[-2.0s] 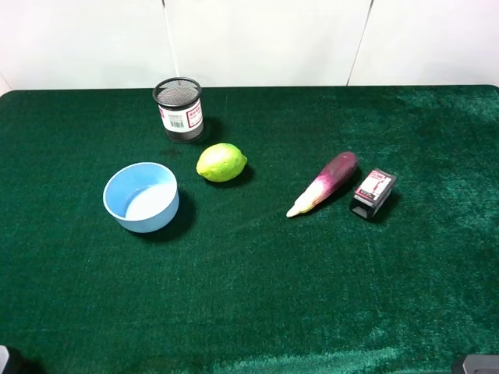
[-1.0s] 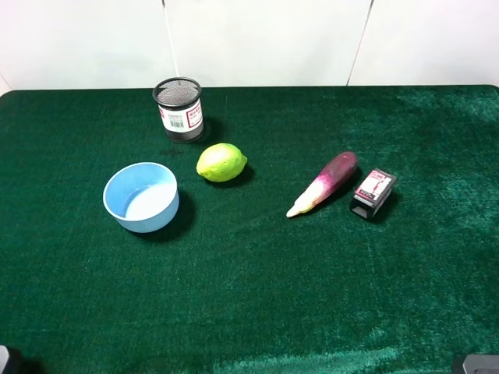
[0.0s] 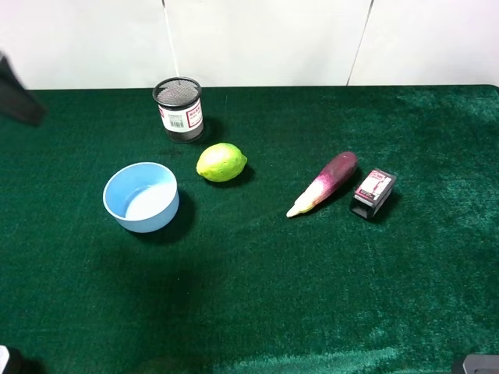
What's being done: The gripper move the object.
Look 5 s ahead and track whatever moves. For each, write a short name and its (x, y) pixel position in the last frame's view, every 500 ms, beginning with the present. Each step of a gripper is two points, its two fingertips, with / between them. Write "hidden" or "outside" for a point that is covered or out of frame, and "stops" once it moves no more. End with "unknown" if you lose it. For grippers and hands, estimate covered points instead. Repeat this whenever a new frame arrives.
black mesh pen holder with white label: (179, 111) (179, 111) (179, 111) (179, 111) (179, 111) (181, 111) (189, 112) (189, 111) (179, 99) (155, 67) (133, 39)
black robot gripper: (39, 123)/(44, 113) (104, 91)/(109, 85) (166, 86)/(170, 81) (206, 93)/(205, 86) (217, 114)/(197, 97) (220, 128)/(194, 108) (209, 119)/(204, 115) (207, 116)/(203, 112) (198, 104)/(194, 98) (178, 72)/(174, 65) (159, 43)/(154, 36)

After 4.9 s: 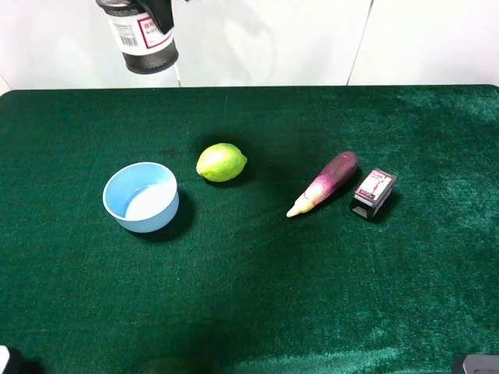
black mesh pen holder with white label: (140, 30) (95, 89) (65, 123) (41, 152) (54, 158) (73, 163) (77, 165) (78, 168) stops
black robot gripper: (165, 33)/(161, 26) (125, 96)/(121, 88) (97, 127)/(93, 119) (72, 157)/(69, 148) (81, 162)/(78, 155) (99, 167)/(95, 161) (103, 171)/(93, 160) (106, 175)/(87, 159) (105, 171)/(78, 152) (81, 155)/(58, 138) (58, 147)/(53, 136)

